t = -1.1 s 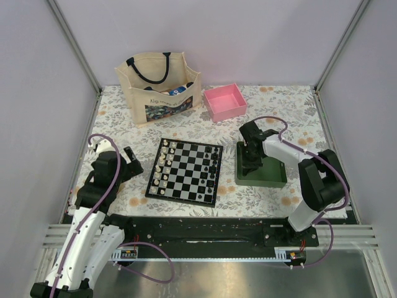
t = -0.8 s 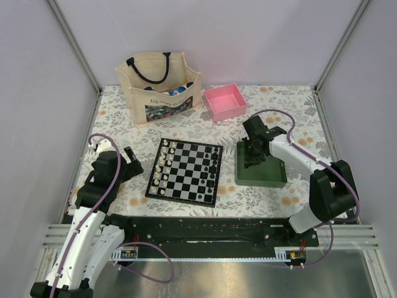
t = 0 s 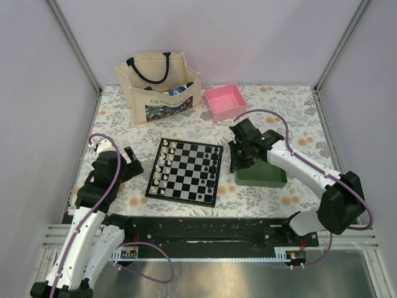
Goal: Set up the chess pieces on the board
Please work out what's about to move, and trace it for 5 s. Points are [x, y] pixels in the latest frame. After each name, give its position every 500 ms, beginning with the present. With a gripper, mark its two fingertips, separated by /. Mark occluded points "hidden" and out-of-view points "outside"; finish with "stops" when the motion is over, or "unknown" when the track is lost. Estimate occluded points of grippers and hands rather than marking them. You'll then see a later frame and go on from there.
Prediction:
robot's right gripper: [232, 169]/[233, 169] [214, 191]/[216, 190] [209, 198]/[210, 197] [209, 198]/[210, 197] [208, 198]/[209, 197] [207, 197]/[209, 196] [207, 196]/[209, 195] [206, 197]/[210, 195] [205, 198]/[210, 195] [205, 198]/[209, 196] [204, 191]/[213, 186]

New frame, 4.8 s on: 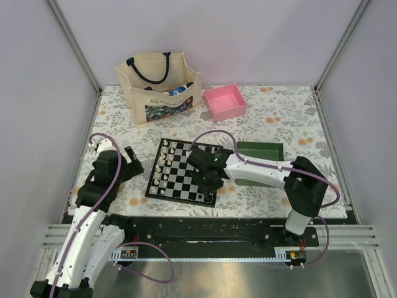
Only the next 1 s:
robot's right gripper: [205, 195]/[211, 192] [216, 166]/[237, 158] [274, 146]/[294, 154]

